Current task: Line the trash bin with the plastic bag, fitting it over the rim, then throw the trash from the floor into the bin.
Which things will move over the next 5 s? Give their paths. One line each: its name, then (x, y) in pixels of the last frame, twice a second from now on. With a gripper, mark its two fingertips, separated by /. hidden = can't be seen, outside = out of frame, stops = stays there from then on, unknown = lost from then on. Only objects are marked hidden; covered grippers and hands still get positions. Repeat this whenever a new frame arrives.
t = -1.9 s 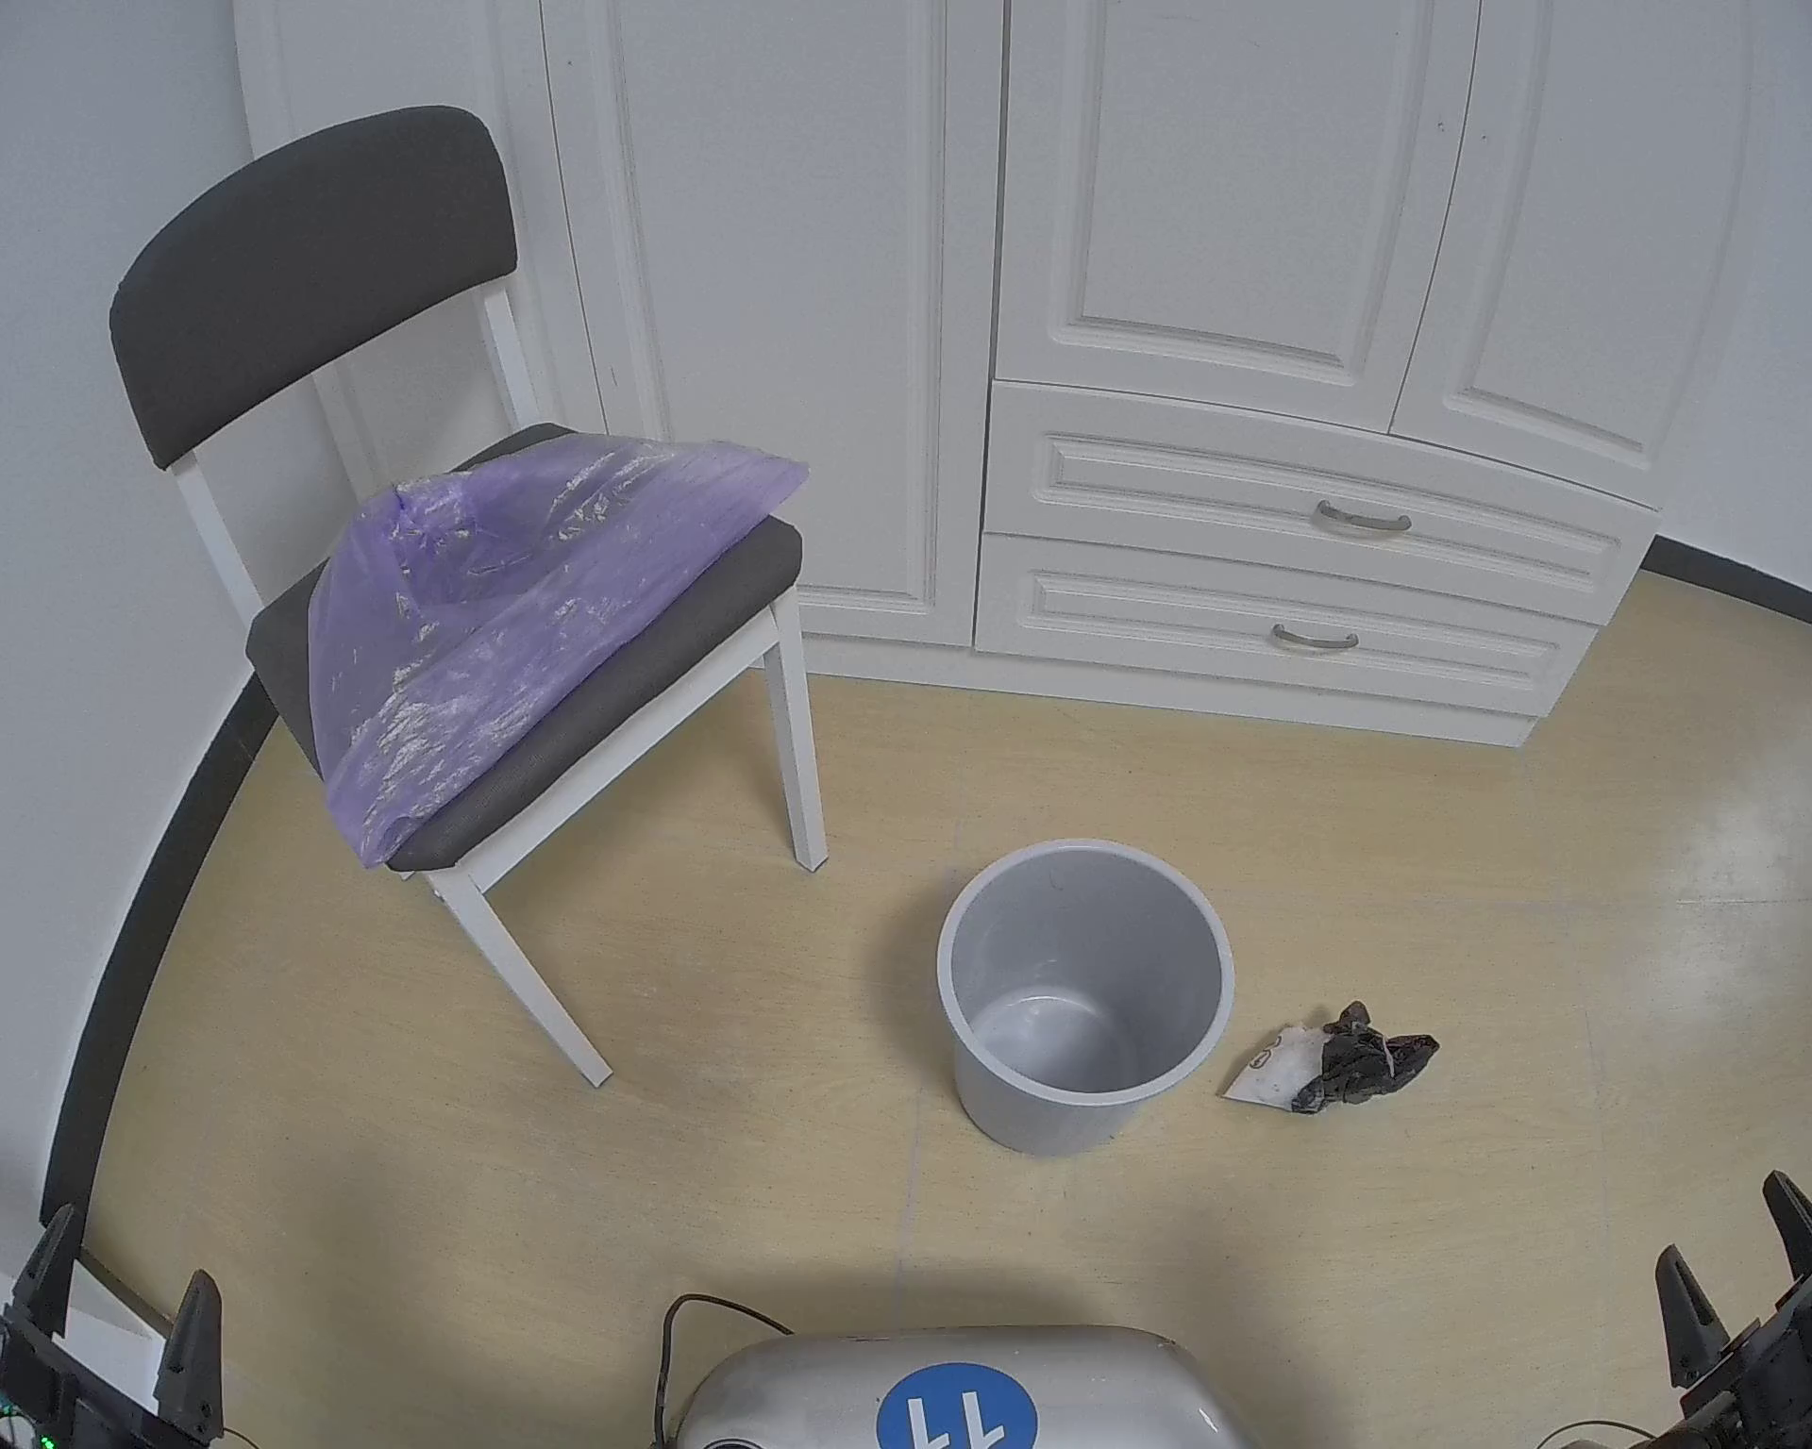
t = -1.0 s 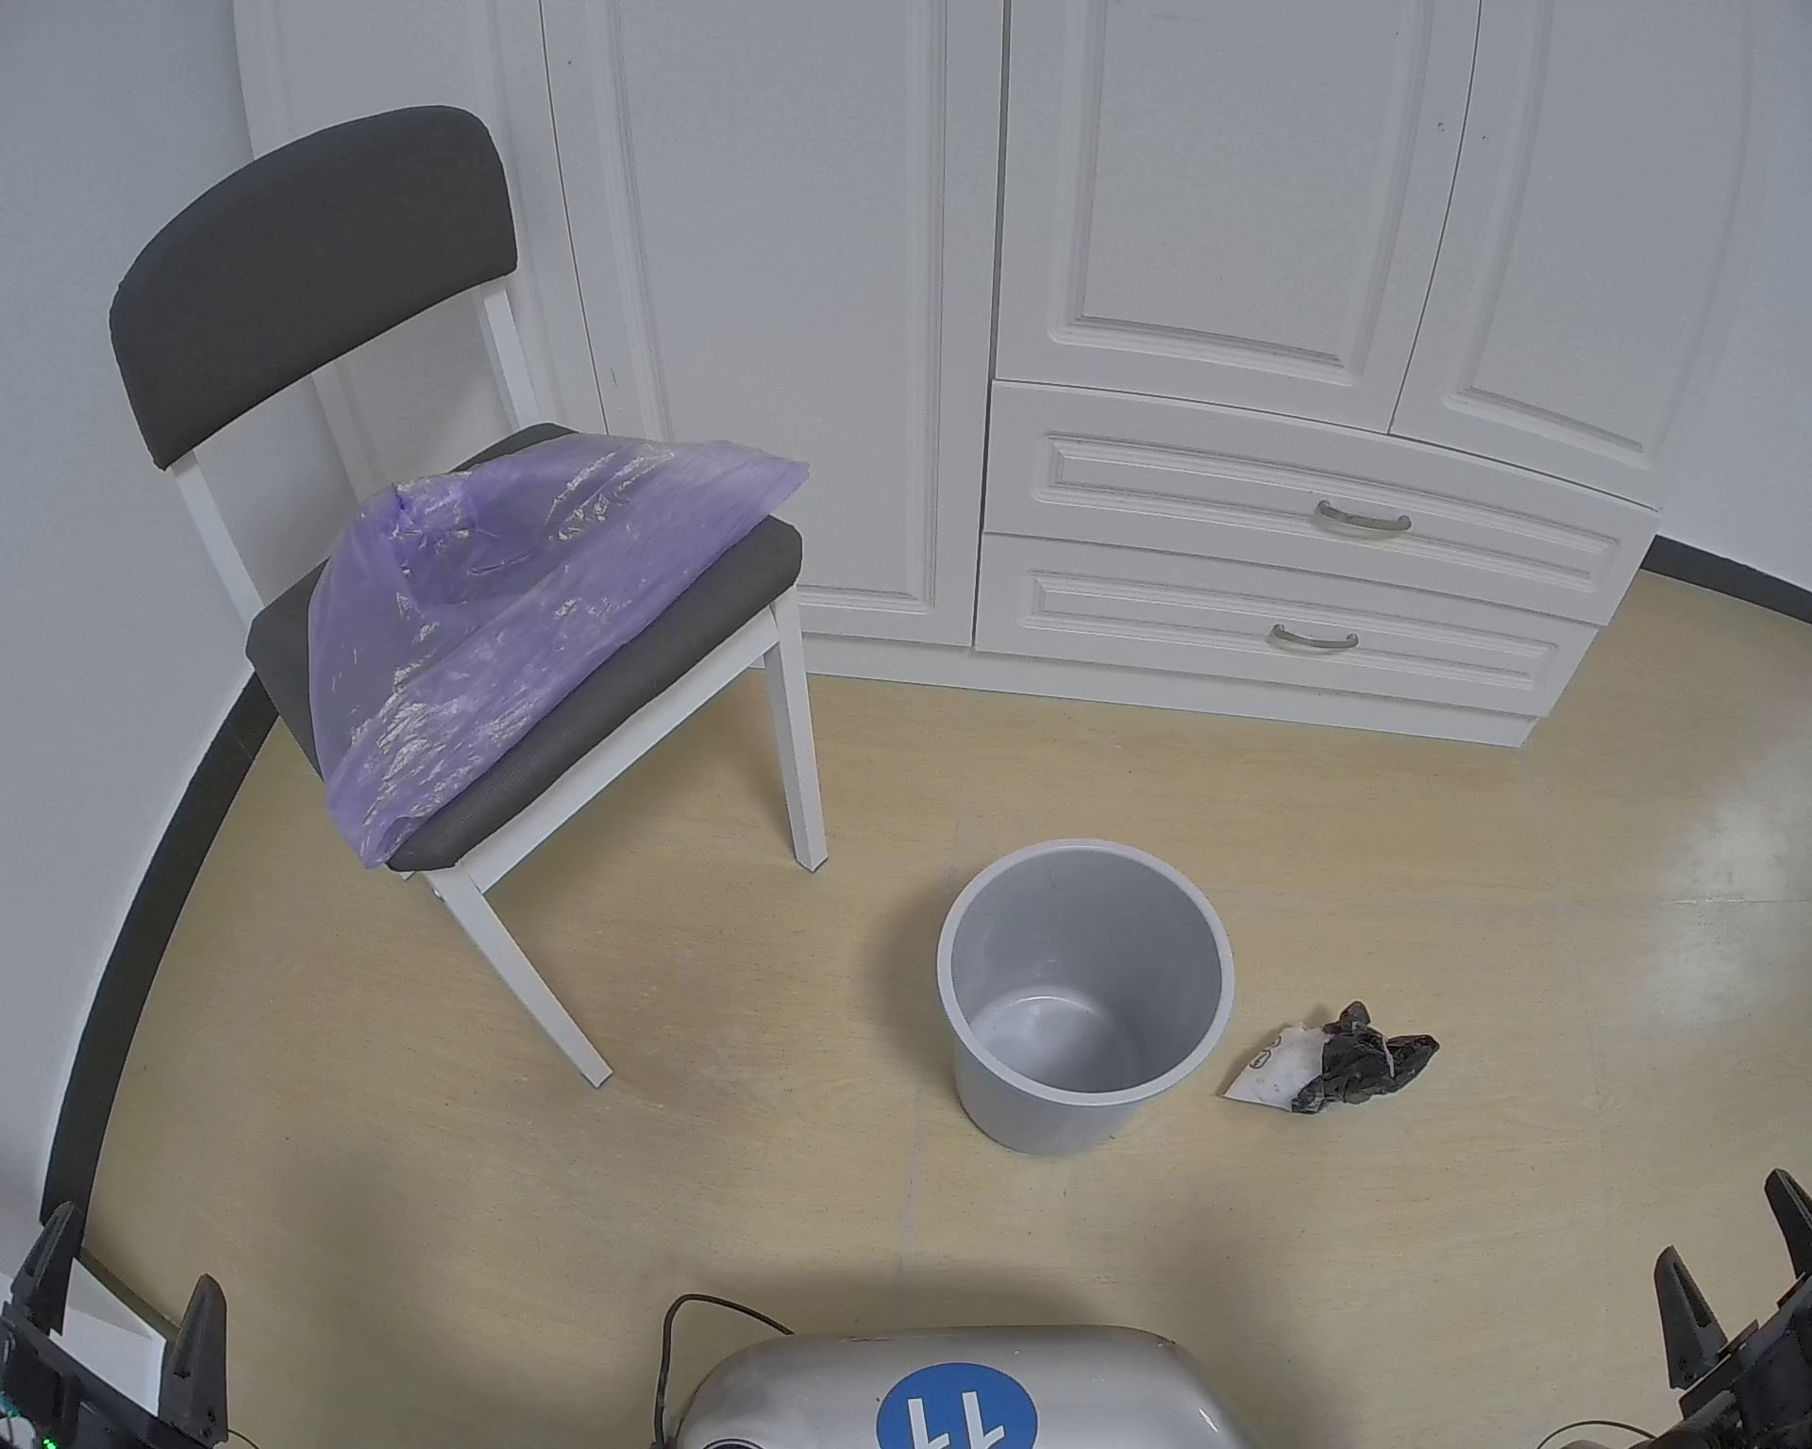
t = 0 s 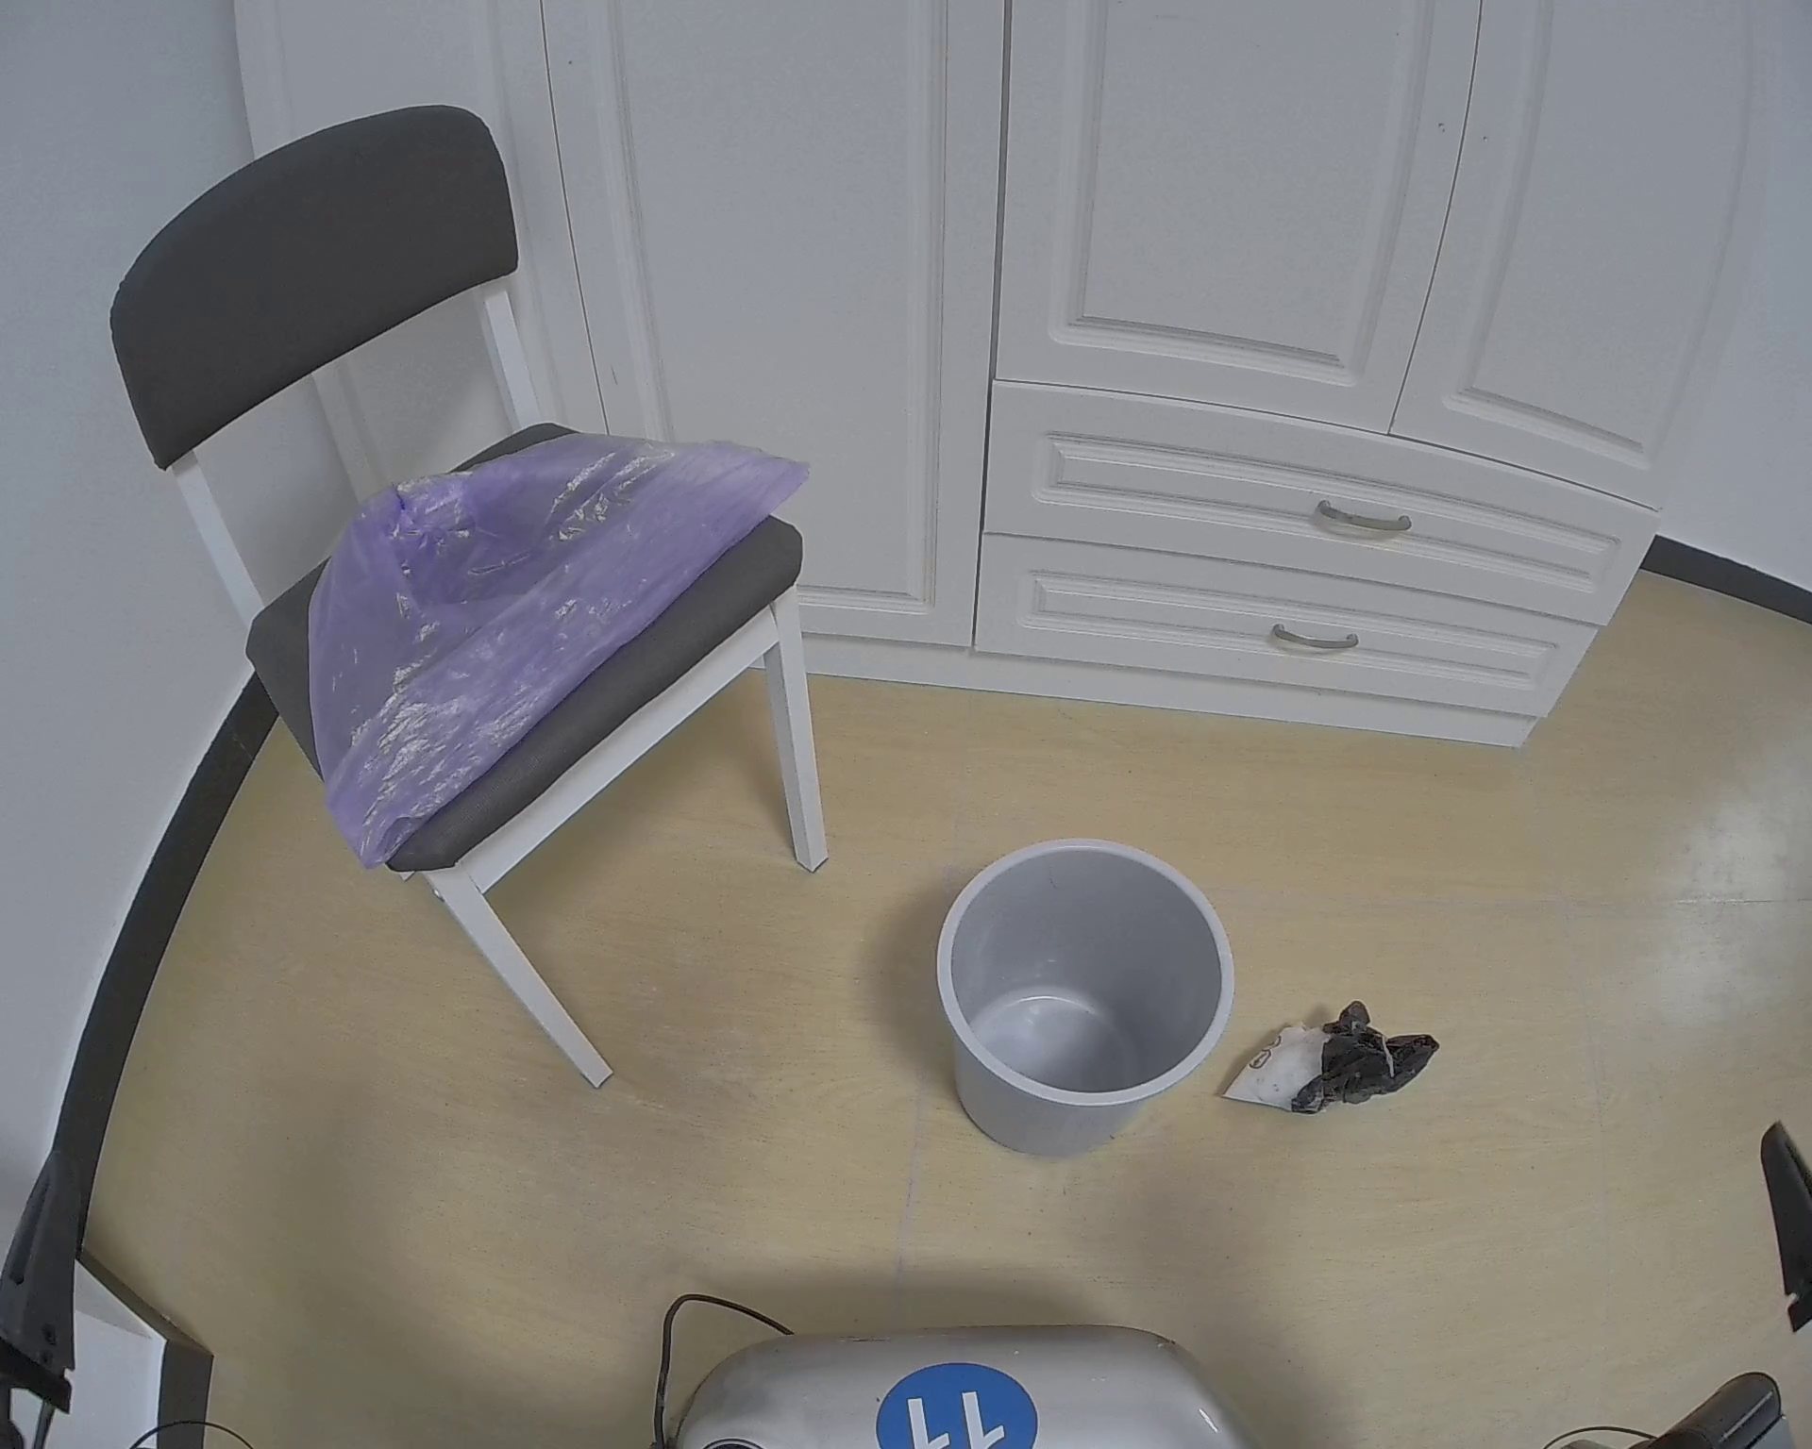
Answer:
robot's left gripper: outside/(60, 1152) (92, 910)/(234, 1000) (211, 796)/(347, 893) (279, 754)/(399, 852) (286, 763)/(404, 861) (268, 743)/(384, 833) (217, 653)/(343, 719) (245, 666)/(368, 735) (285, 712)/(404, 788) (276, 667)/(391, 745) (257, 663)/(366, 742)
robot's right gripper: (1773, 1130)/outside (1747, 874)/outside (1654, 656)/(1736, 681) (1614, 663)/(1697, 686) (1621, 661)/(1702, 686) (1627, 658)/(1707, 683) (1647, 640)/(1721, 671) (1651, 634)/(1724, 667) (1650, 635)/(1724, 668) stops

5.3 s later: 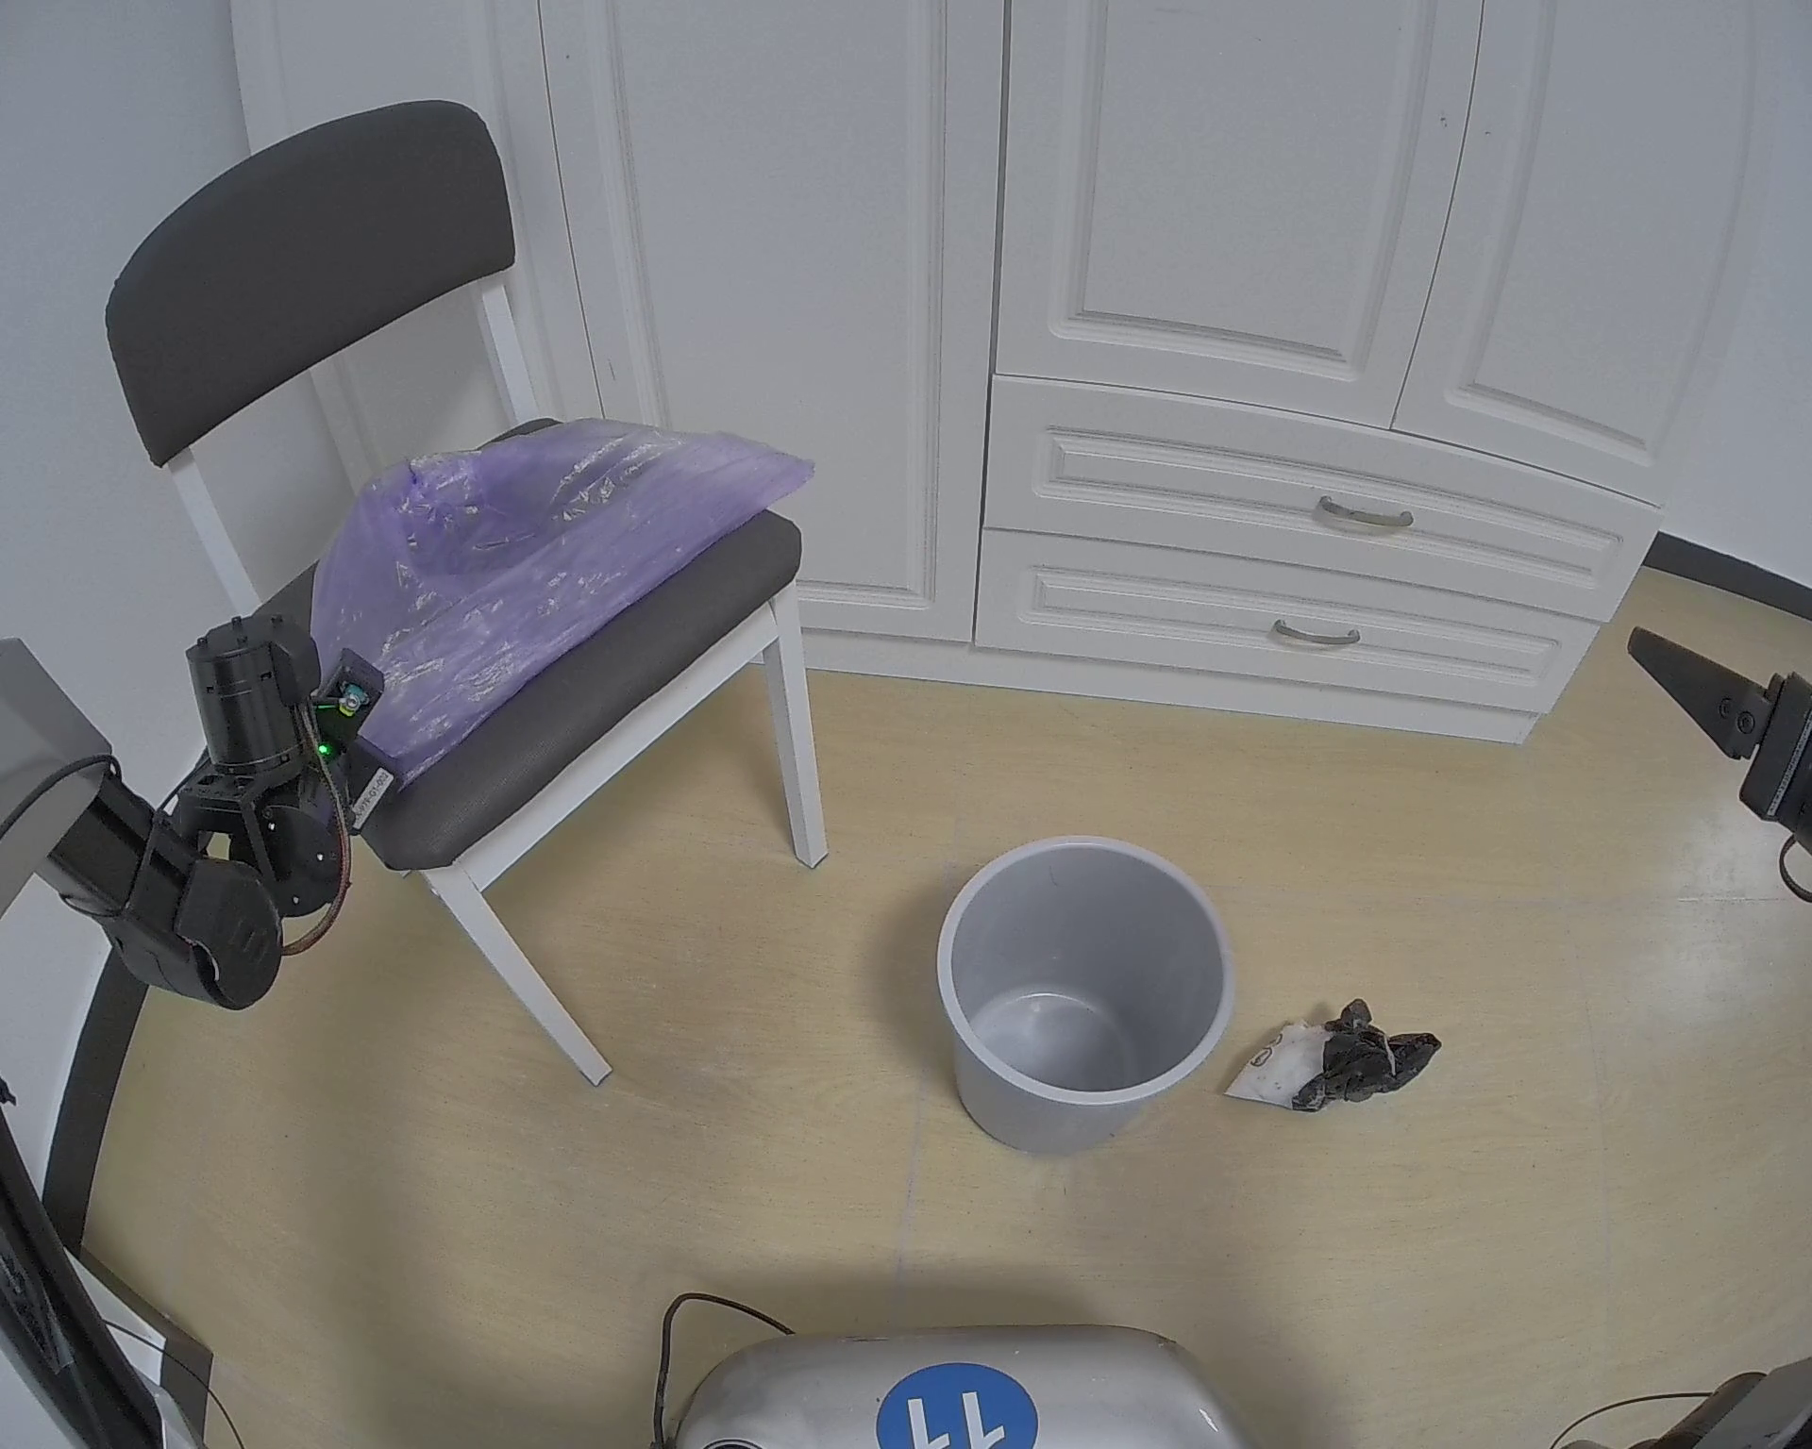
purple plastic bag: (515, 566) (517, 559) (524, 552) (538, 559) (552, 567) (575, 570) (602, 575) (638, 593) (674, 611) (722, 583) (767, 558)
robot's left gripper: (260, 661)/(368, 739) (315, 686)/(321, 690) (357, 653)/(364, 655) (402, 634)/(410, 635) (452, 649)/(460, 650) (485, 617)/(494, 617) (506, 548)/(515, 549) (539, 544)/(549, 545) (614, 572)/(625, 573) (687, 423)/(699, 422) (663, 312)/(676, 310)
robot's right gripper: (1639, 642)/(1711, 678) (1639, 649)/(1709, 681) (1640, 667)/(1709, 693) (1614, 626)/(1714, 637) (1526, 657)/(1640, 649) (1471, 618)/(1593, 615) (1349, 698)/(1488, 670) (1231, 780)/(1380, 746) (1275, 783)/(1417, 755) (1257, 800)/(1393, 780) (1186, 832)/(1323, 816)

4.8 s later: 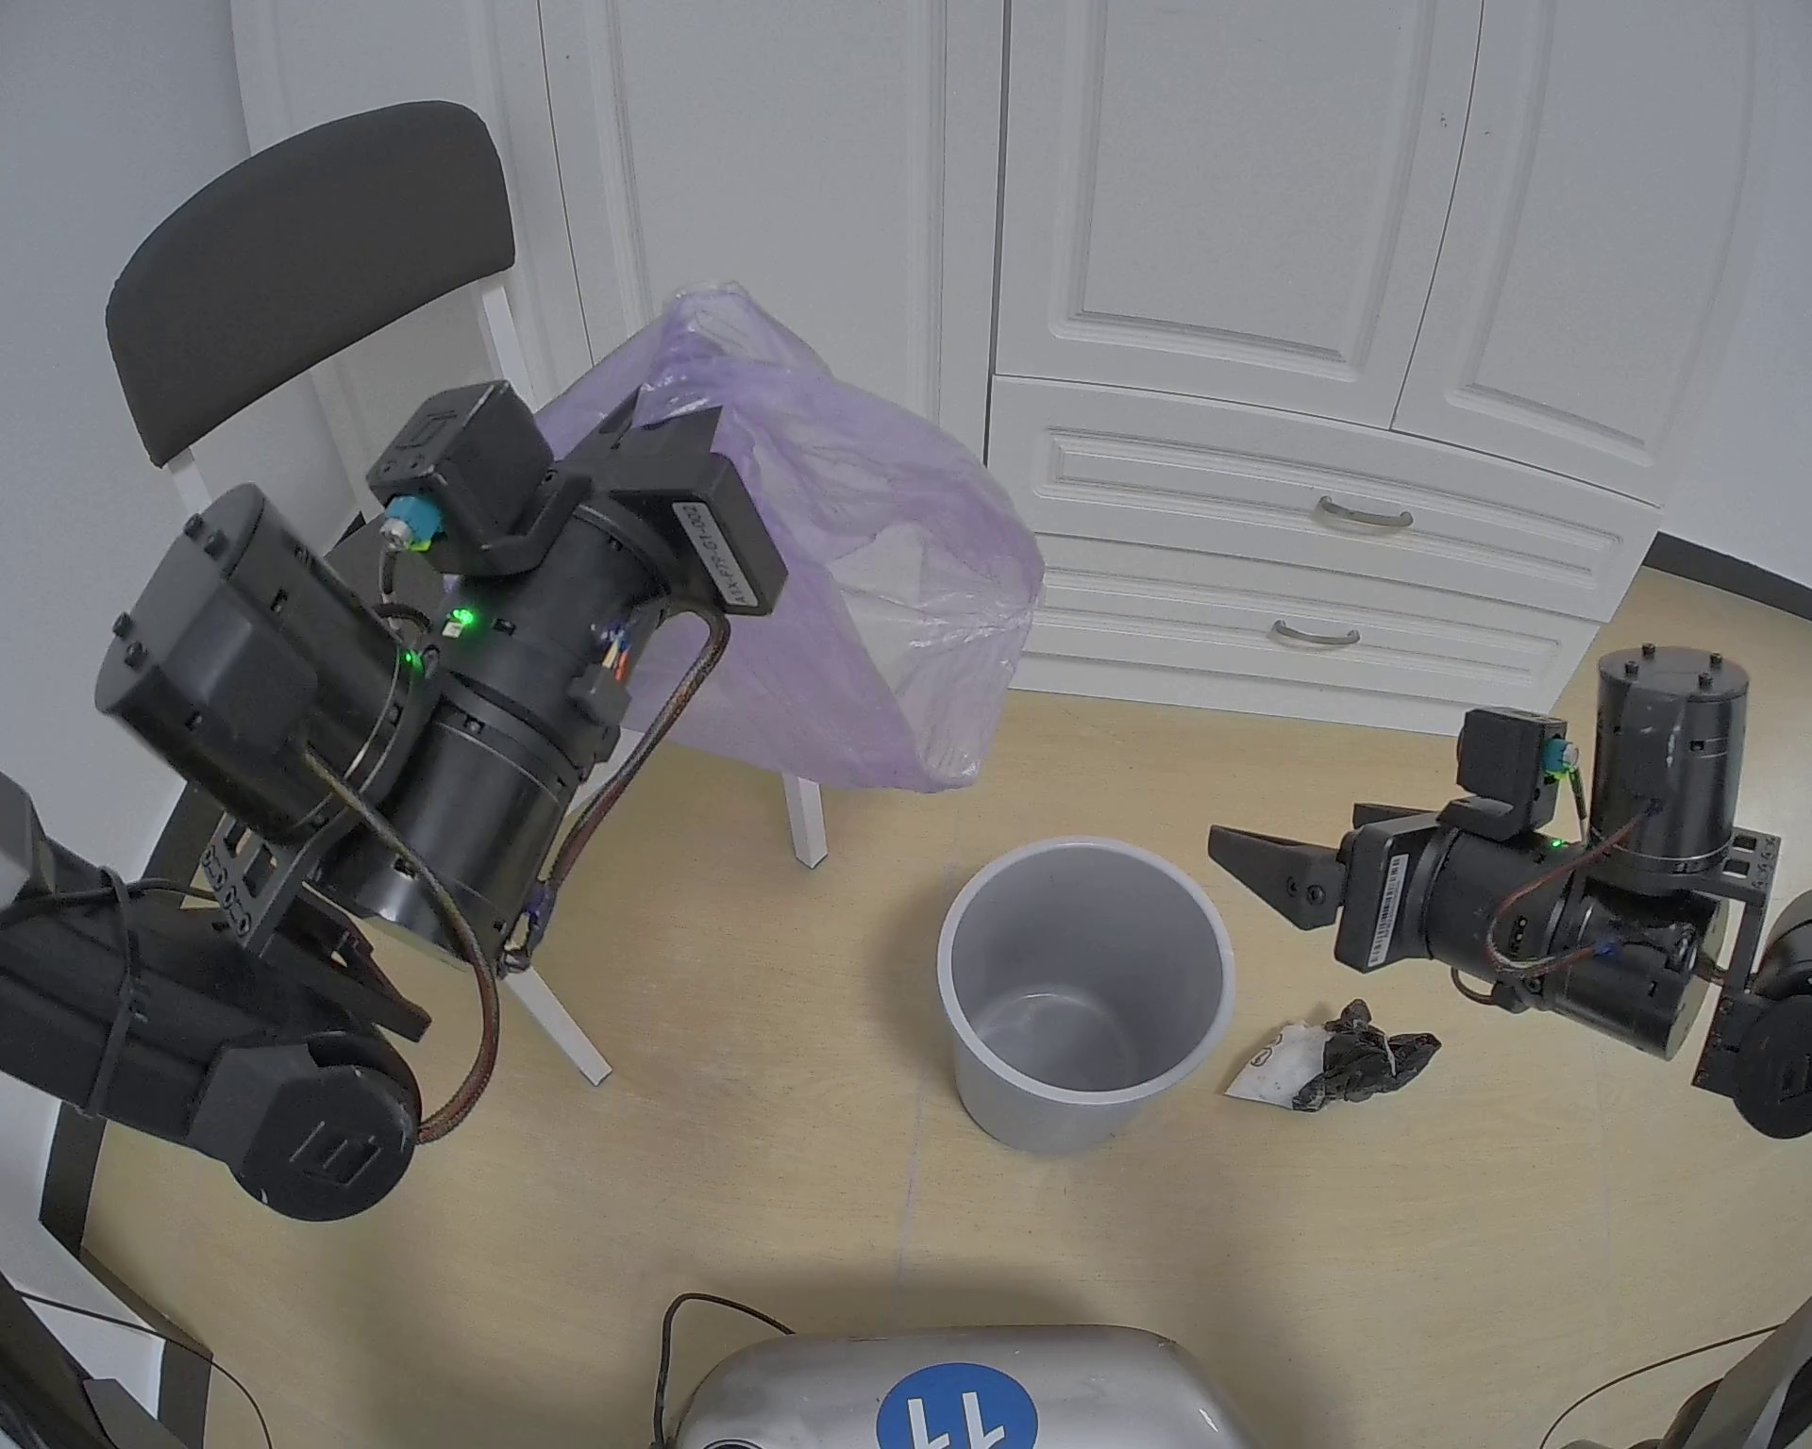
purple plastic bag: (773, 563) (759, 549) (725, 583) (786, 577) (848, 571) (895, 594) (935, 651) (965, 708) (983, 786) (966, 826) (904, 791)
robot's left gripper: (696, 357)/(708, 356) (652, 284)/(665, 281) (690, 266)/(705, 263) (782, 294)/(800, 293) (802, 280)/(821, 278) (865, 291)/(887, 290) (919, 327)/(945, 329) (923, 341)/(949, 344) (984, 490)/(1013, 503) (968, 477)/(997, 489) (849, 377)/(875, 384)
robot's right gripper: (1220, 840)/(1357, 817) (1152, 831)/(1291, 817) (1093, 790)/(1226, 803) (1047, 841)/(1168, 862) (1106, 775)/(1207, 813) (1177, 715)/(1240, 765) (1198, 720)/(1264, 765) (1235, 743)/(1302, 765) (1243, 829)/(1321, 803) (1250, 884)/(1329, 832) (1244, 897)/(1323, 847)

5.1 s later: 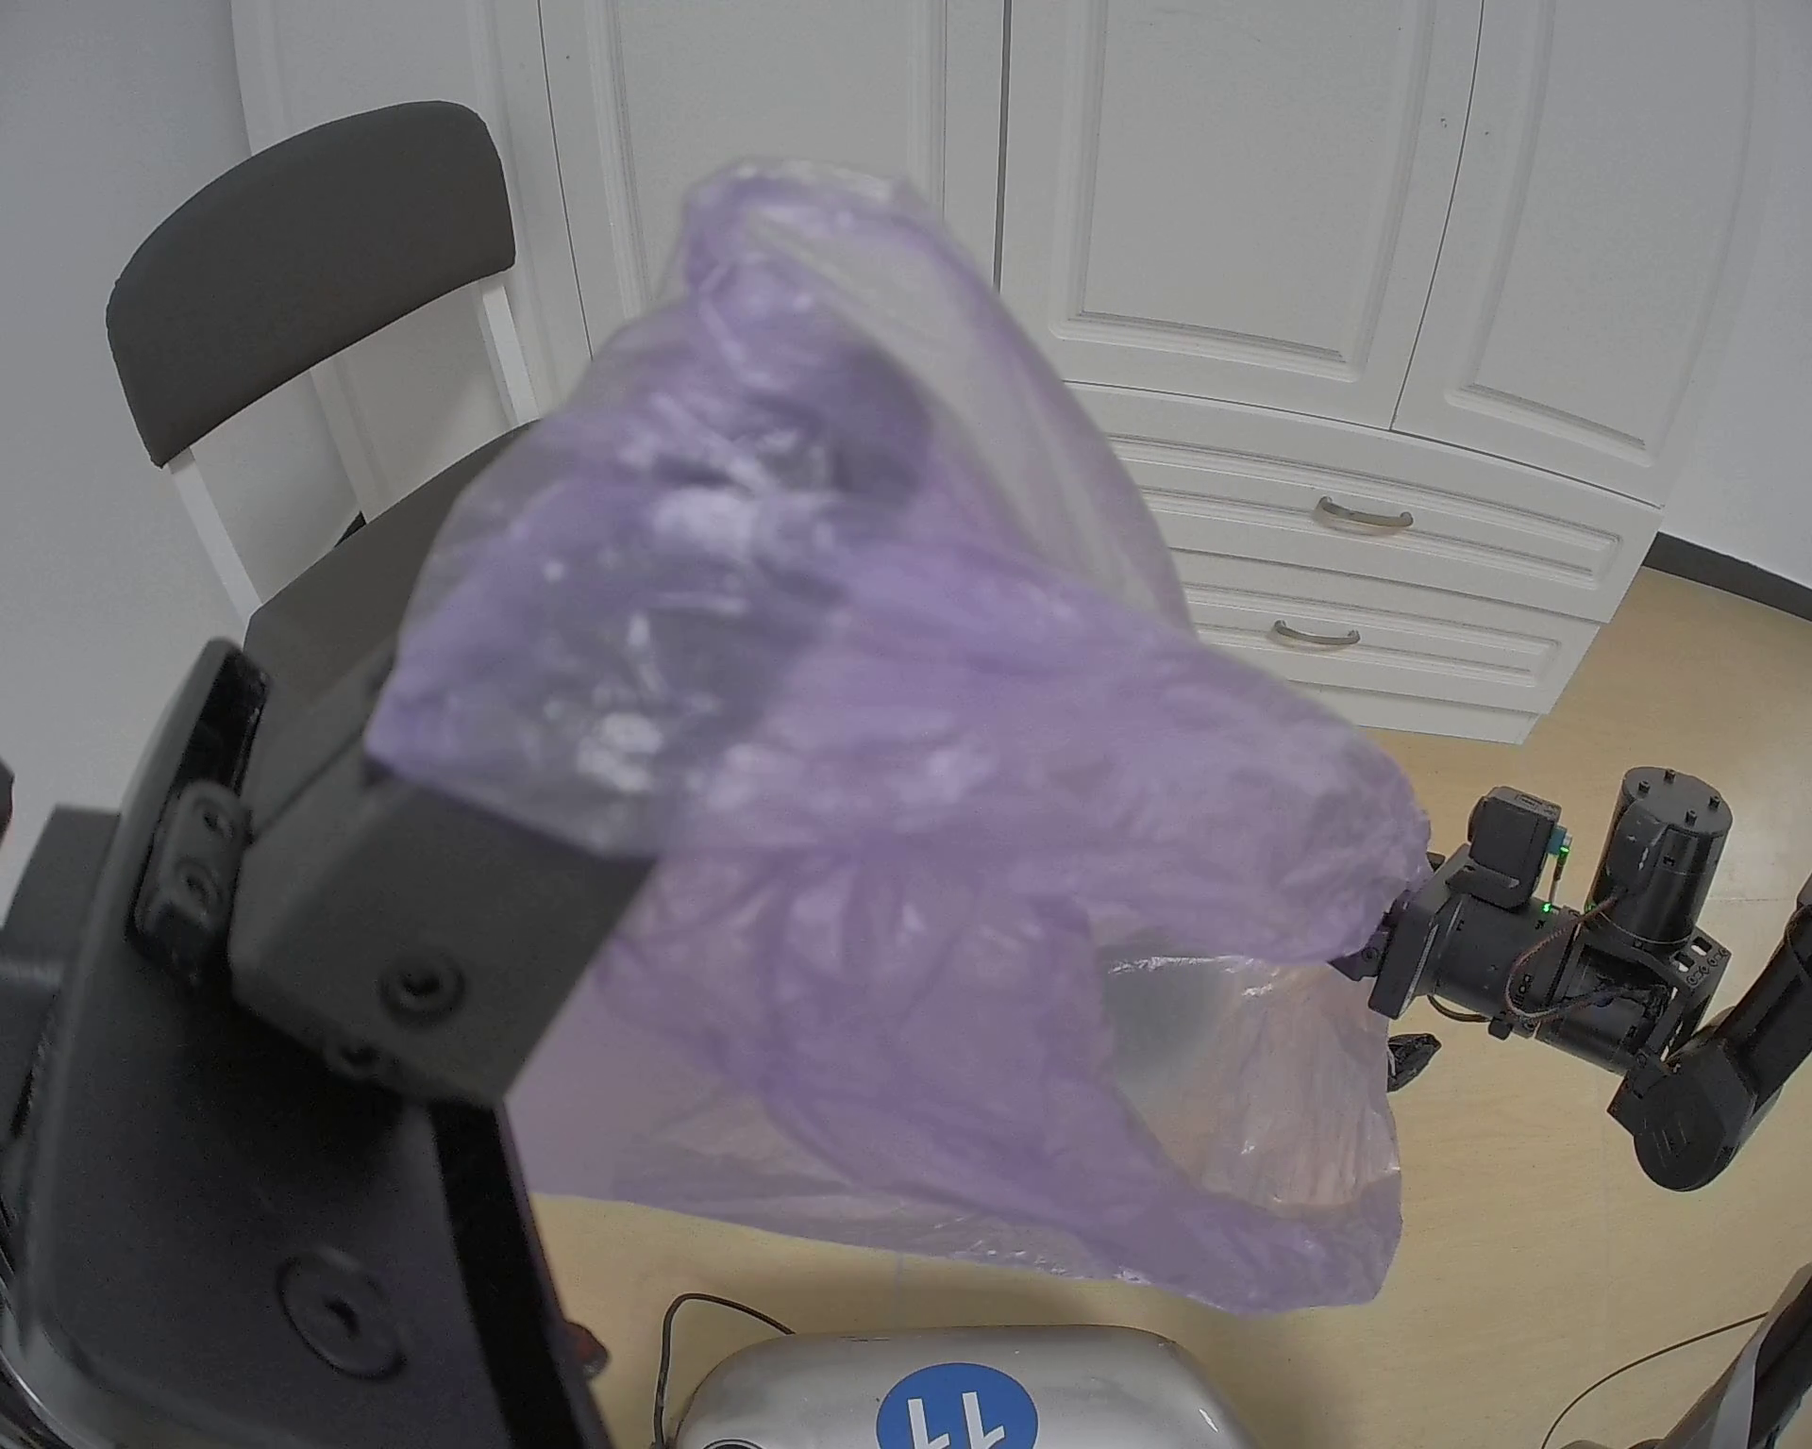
purple plastic bag: (892, 784) (945, 812) (983, 840) (950, 860) (932, 863) (934, 863) (918, 841) (968, 821) (1053, 886) (1165, 868) (1151, 864)
robot's left gripper: (850, 382)/(876, 388) (912, 456)/(939, 467) (957, 506)/(985, 519) (940, 489)/(968, 501) (917, 473)/(945, 486) (913, 472)/(940, 485) (896, 453)/(923, 464) (897, 427)/(922, 435) (878, 490)/(894, 494) (875, 714)/(886, 718) (842, 690)/(851, 691)
robot's right gripper: (1253, 887)/(1319, 846) (1300, 842)/(1304, 840) (1271, 861)/(1340, 813) (1227, 932)/(1307, 870) (1211, 981)/(1293, 915) (1234, 971)/(1316, 904) (1303, 941)/(1307, 937) (1321, 896)/(1326, 893) (1382, 829)/(1386, 827) (1425, 678)/(1431, 678) (1448, 777)/(1454, 774)

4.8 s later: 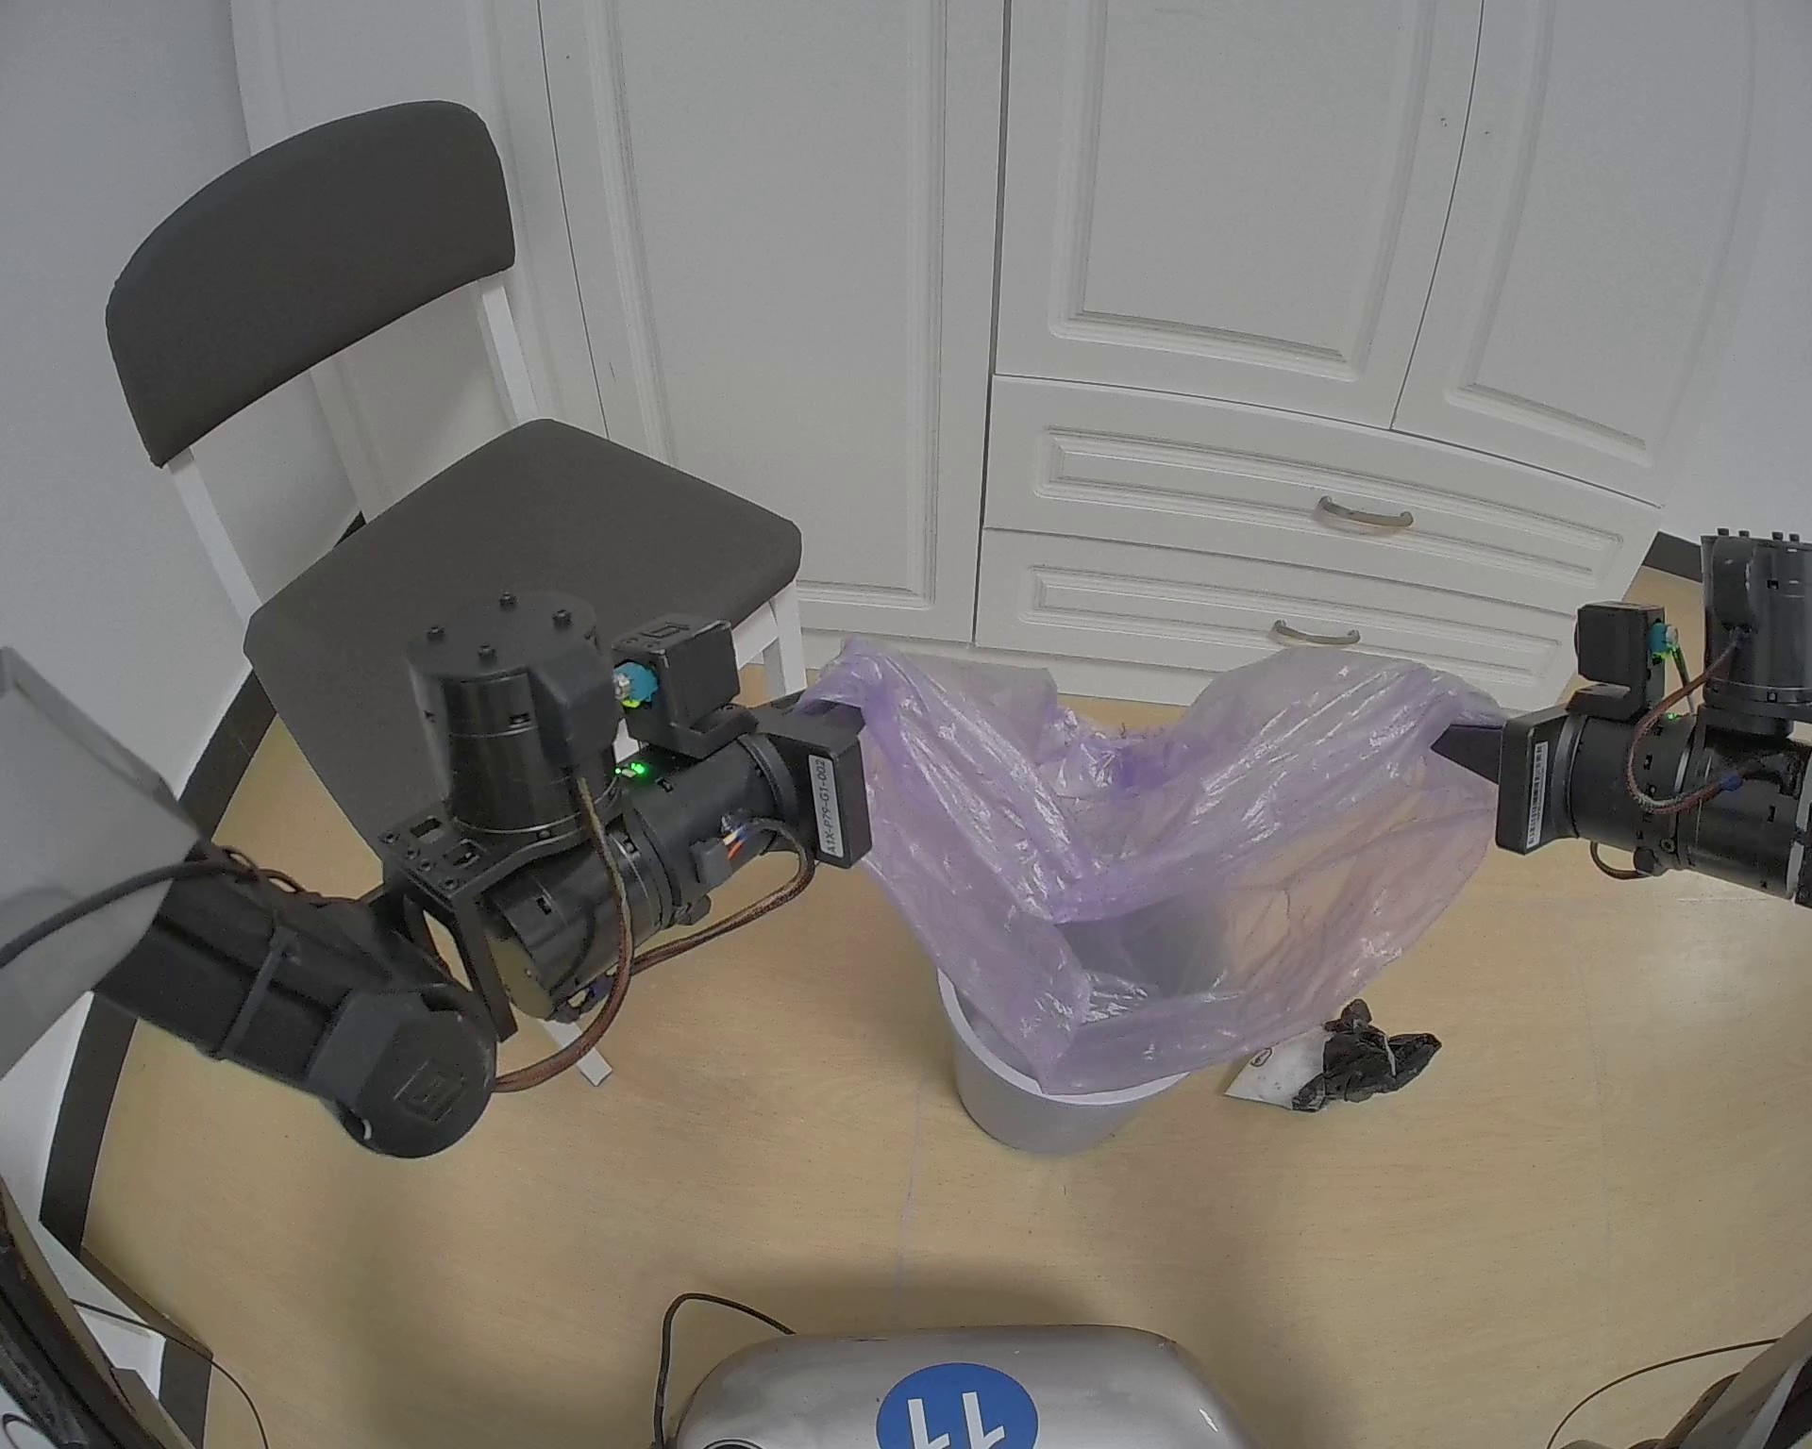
purple plastic bag: (1158, 855) (1141, 877) (1132, 863) (1118, 835) (1118, 821) (1142, 856) (1152, 896) (1144, 928) (1121, 925) (1118, 951) (1120, 964)
robot's left gripper: (855, 685)/(865, 687) (812, 686)/(821, 687) (754, 674)/(763, 675) (716, 663)/(725, 664) (696, 650)/(705, 651) (788, 636)/(797, 637) (954, 671)/(964, 672) (1028, 715)/(1038, 717) (1049, 715)/(1059, 716) (1111, 756)/(1121, 755) (1136, 807)/(1145, 806)
robot's right gripper: (1436, 738)/(1442, 737) (1460, 819)/(1466, 815) (1490, 844)/(1495, 839) (1517, 848)/(1523, 843) (1532, 847)/(1538, 841) (1503, 816)/(1509, 810) (1443, 814)/(1449, 808) (1362, 852)/(1369, 846) (1320, 864)/(1327, 858) (1266, 878)/(1274, 873) (1249, 899)/(1256, 894)

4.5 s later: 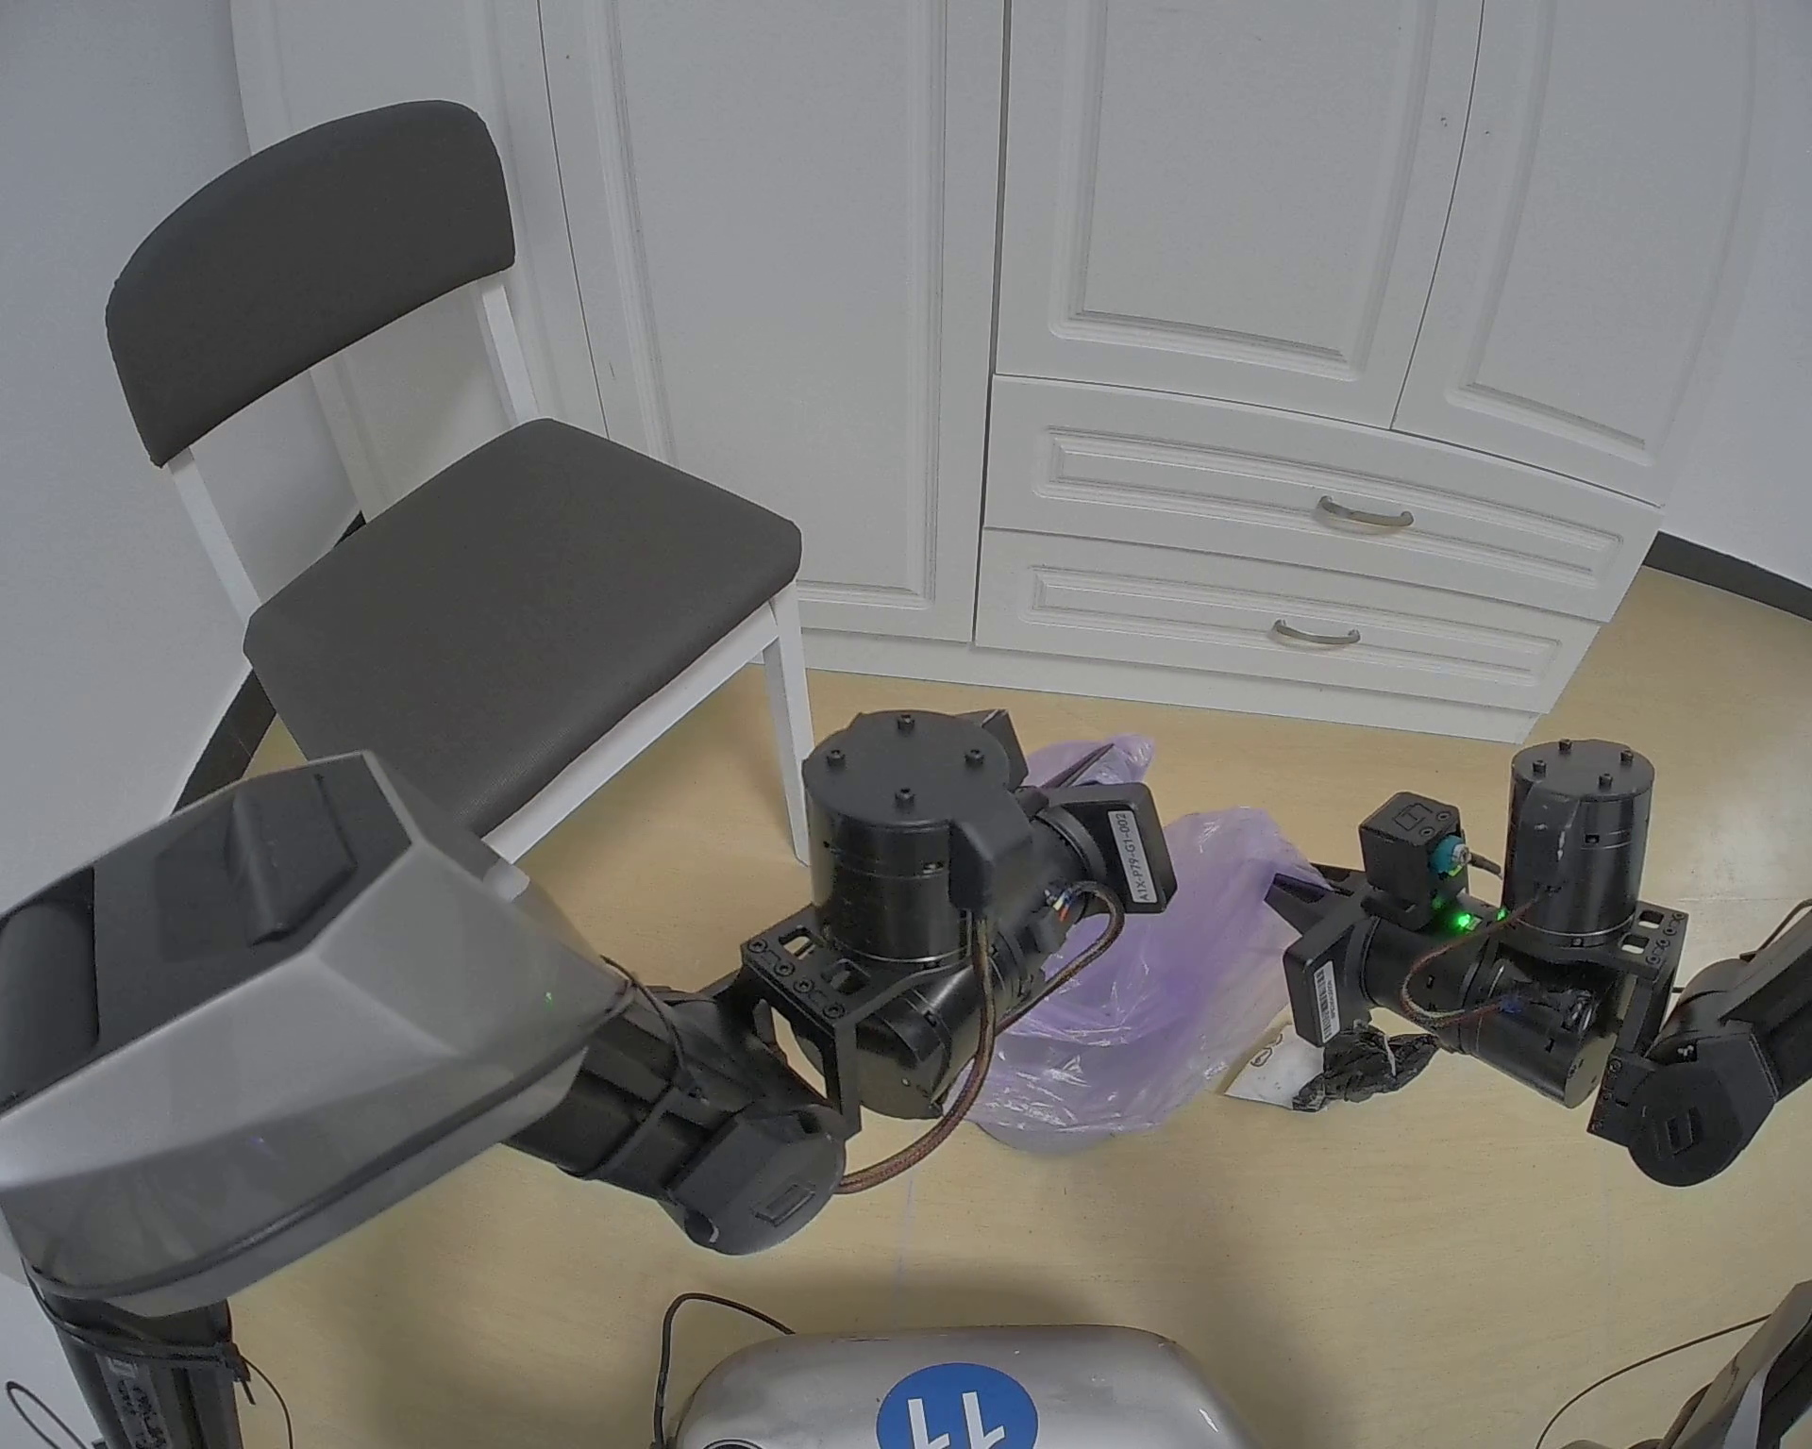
purple plastic bag: (1118, 951) (1120, 964) (1121, 977) (1110, 991) (1090, 991) (1102, 1000) (1113, 993) stops
robot's left gripper: (1111, 756)/(1121, 755) (1136, 807)/(1145, 806) (1125, 819)/(1134, 818) (1091, 833)/(1099, 831) (1080, 821)/(1089, 820) (1093, 865)/(1101, 863) (1097, 830)/(1104, 829) (1015, 838)/(1021, 835) (904, 827)/(911, 825) (869, 824)/(876, 823) (838, 850)/(845, 849)
robot's right gripper: (1266, 878)/(1274, 873) (1249, 899)/(1256, 894) (1263, 888)/(1269, 884) (1230, 883)/(1236, 880) (1145, 895)/(1152, 892) (1195, 905)/(1202, 903) (1231, 887)/(1237, 885) (1240, 881)/(1246, 880) (1304, 881)/(1310, 879) (1351, 912)/(1356, 910) (1377, 945)/(1382, 942)

